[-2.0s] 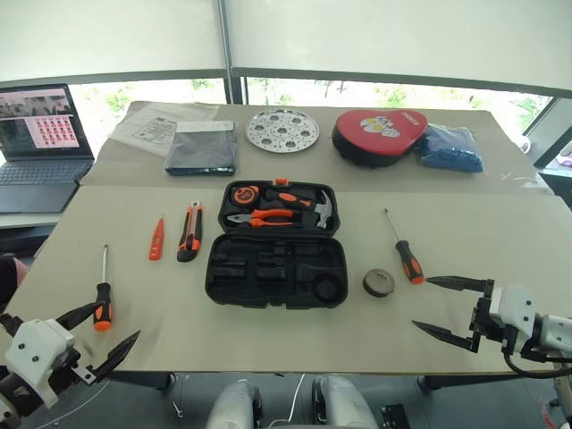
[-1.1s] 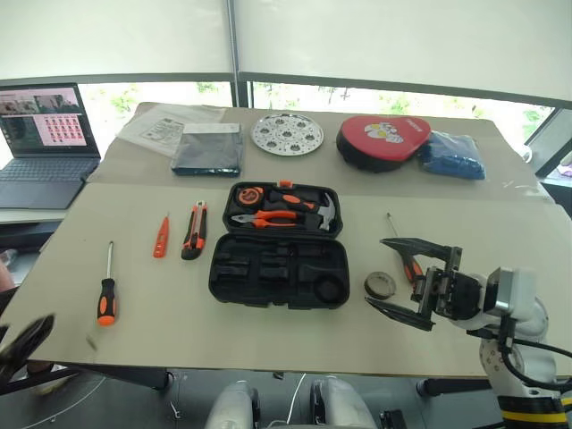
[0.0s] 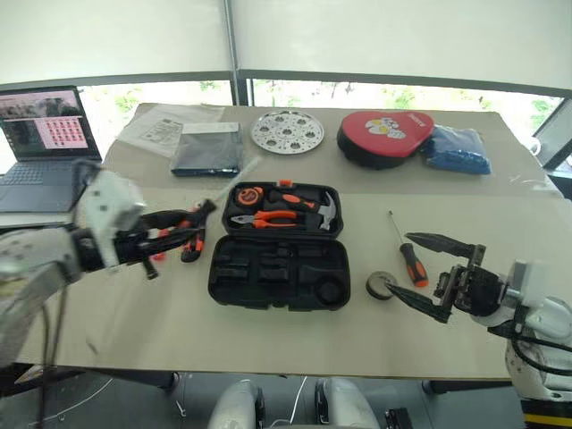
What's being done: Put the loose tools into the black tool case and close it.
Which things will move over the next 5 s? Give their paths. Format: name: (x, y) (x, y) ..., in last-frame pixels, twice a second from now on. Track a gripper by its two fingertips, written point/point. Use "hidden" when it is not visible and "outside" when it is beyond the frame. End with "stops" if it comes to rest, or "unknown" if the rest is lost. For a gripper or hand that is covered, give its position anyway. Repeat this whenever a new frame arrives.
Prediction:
black and orange screwdriver: (207, 207) (264, 244) (274, 248) (277, 245) (273, 245) (272, 246) (271, 247) (269, 247) stops
black and orange screwdriver: (408, 255) (408, 255) (415, 256) (415, 256) (415, 256) (415, 256) (414, 256) (411, 255) (415, 254) (398, 252) (345, 252)
left gripper: (197, 214)/(200, 230) (253, 241)/(250, 250) (265, 245)/(259, 255) (273, 241)/(270, 250) (281, 238)/(283, 243) (285, 244)/(287, 248) (272, 248)/(276, 262) (206, 256)/(216, 305) (215, 256)/(223, 308) (213, 260)/(223, 312) (201, 267)/(214, 316)
right gripper: (405, 235)/(384, 284) (396, 233)/(374, 274) (390, 232)/(368, 273) (385, 239)/(365, 279) (381, 244)/(362, 284) (387, 241)/(366, 278) (417, 253)/(391, 282) (475, 292)/(442, 308) (431, 264)/(420, 273) (394, 250)/(392, 257) (345, 249)/(344, 256)

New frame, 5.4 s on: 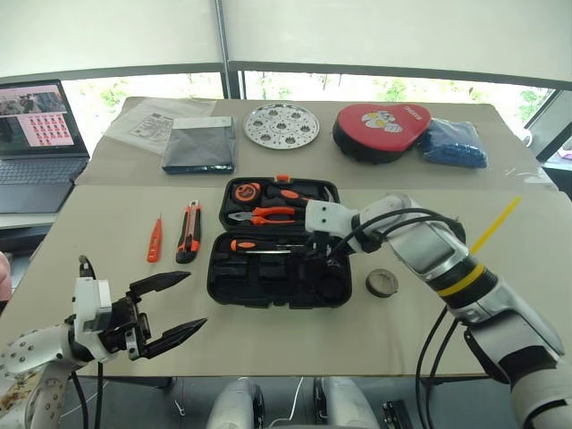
orange voltage tester pen: (155, 241) (155, 241) (155, 241) (155, 241) (154, 242) (152, 242) (162, 240) (208, 236) (246, 258) (253, 265) (253, 266)
left gripper: (191, 273)/(207, 318) (189, 274)/(206, 319) (188, 275)/(204, 319) (171, 275)/(192, 313) (149, 260)/(170, 285) (159, 242)/(169, 254) (169, 231)/(173, 237) (201, 231)/(204, 242) (236, 255)/(237, 265) (246, 261)/(245, 272) (249, 261)/(247, 273)
right gripper: (306, 248)/(306, 256) (300, 250)/(299, 257) (290, 250)/(288, 256) (286, 252)/(285, 258) (309, 226)/(304, 245) (331, 211)/(321, 249) (344, 200)/(331, 252) (350, 211)/(343, 264) (356, 241)/(350, 288) (358, 250)/(352, 294) (359, 251)/(353, 295)

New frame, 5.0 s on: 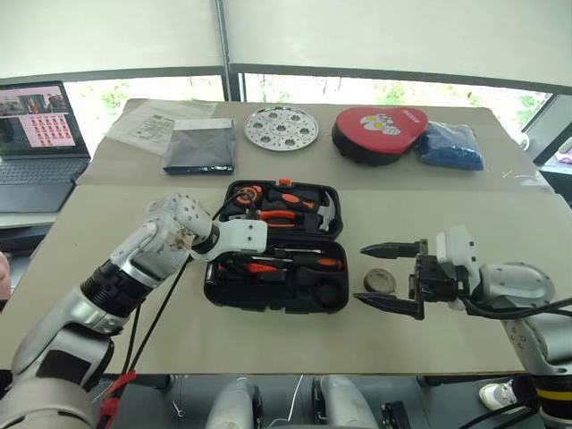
orange and black utility knife: hidden (194, 231) (194, 231) (194, 231) (194, 231) (189, 233) (174, 227) (235, 277) (260, 288) (262, 293) (263, 292)
left gripper: (249, 261)/(247, 273) (268, 251)/(266, 261) (269, 255)/(268, 261) (193, 257)/(207, 271) (134, 251)/(166, 260) (196, 235)/(197, 241) (180, 230)/(184, 235) (223, 276)/(224, 290) (245, 284)/(246, 300) (252, 282)/(253, 300) (268, 283)/(269, 287)
right gripper: (359, 251)/(353, 295) (355, 249)/(347, 293) (353, 245)/(345, 289) (366, 240)/(356, 284) (376, 224)/(361, 268) (359, 217)/(345, 261) (359, 219)/(344, 263) (363, 263)/(359, 312) (364, 273)/(361, 323) (363, 267)/(358, 316) (363, 261)/(355, 306)

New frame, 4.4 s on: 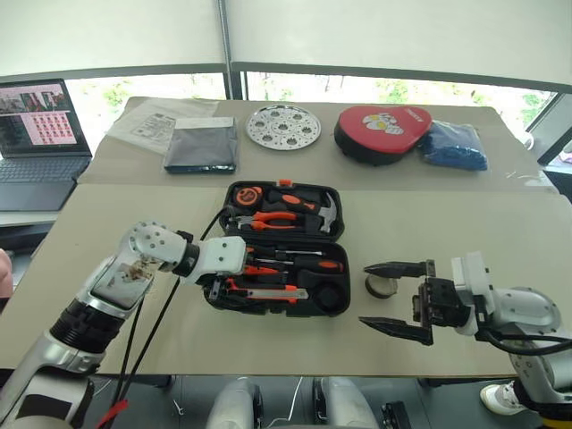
roll of black tape: (382, 283) (382, 283) (382, 283) (382, 283) (384, 284) (379, 287) (360, 289) (342, 292) (333, 294) (333, 294) (339, 296)
left gripper: (248, 282)/(248, 304) (268, 282)/(269, 287) (266, 285)/(267, 289) (248, 260)/(251, 285) (227, 258)/(230, 305) (222, 271)/(223, 326) (220, 279)/(222, 333) (218, 287)/(220, 341) (203, 261)/(210, 293) (203, 231)/(210, 240) (224, 228)/(226, 232)
right gripper: (363, 269)/(358, 318) (362, 261)/(355, 307) (368, 260)/(358, 305) (407, 278)/(391, 318) (404, 280)/(393, 317) (383, 281)/(377, 309) (364, 287)/(358, 310) (345, 293)/(338, 311) (349, 273)/(347, 297) (352, 245)/(350, 263) (343, 239)/(344, 245)

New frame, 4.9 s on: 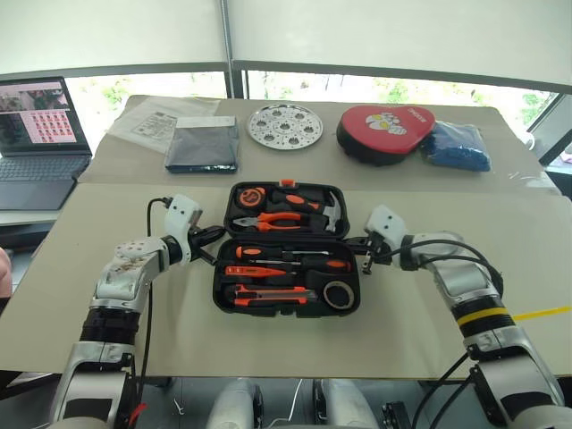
black and orange screwdriver: (272, 252) (274, 256) (276, 260) (278, 263) (278, 263) (276, 258) hidden hidden hidden hidden hidden
black and orange screwdriver: (315, 265) (317, 270) (320, 275) (322, 279) (322, 279) (320, 270) hidden hidden hidden hidden hidden
orange and black utility knife: (270, 296) (271, 300) (272, 305) (273, 308) (273, 308) (275, 304) hidden hidden hidden hidden hidden
roll of black tape: (339, 295) (341, 301) (343, 308) (344, 313) (344, 313) (346, 302) hidden hidden hidden hidden hidden
black tool case: (287, 251) (289, 255) (290, 259) (291, 263) (293, 263) (292, 248) (297, 276) (300, 298) (296, 286) (292, 274) (289, 267)
left gripper: (223, 228)/(225, 232) (227, 228)/(228, 232) (230, 227)/(230, 232) (236, 226)/(236, 231) (241, 226)/(241, 232) (230, 218)/(231, 223) (213, 252)/(220, 266) (186, 272)/(199, 293) (203, 260)/(211, 275) (219, 248)/(223, 256) (246, 244)/(247, 247)
right gripper: (342, 240)/(343, 246) (346, 235)/(346, 240) (349, 229)/(350, 234) (349, 228)/(349, 233) (346, 232)/(346, 238) (350, 218)/(350, 223) (379, 234)/(372, 251) (410, 248)/(396, 273) (389, 260)/(381, 277) (368, 272)/(365, 281) (352, 295)/(352, 299)

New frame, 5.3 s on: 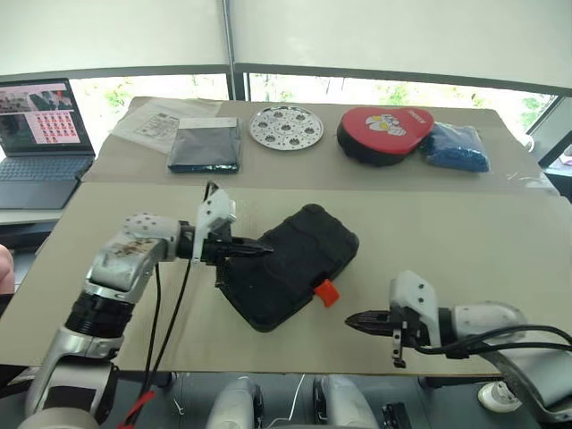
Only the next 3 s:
black tool case: (289, 267) (289, 267) (285, 267) (282, 267) (279, 266) stops
right gripper: (346, 319)/(346, 323) (324, 308)/(324, 312) (318, 296)/(318, 299) (316, 293)/(316, 297) (314, 291)/(314, 294) (315, 285)/(315, 289) (311, 287)/(311, 291)

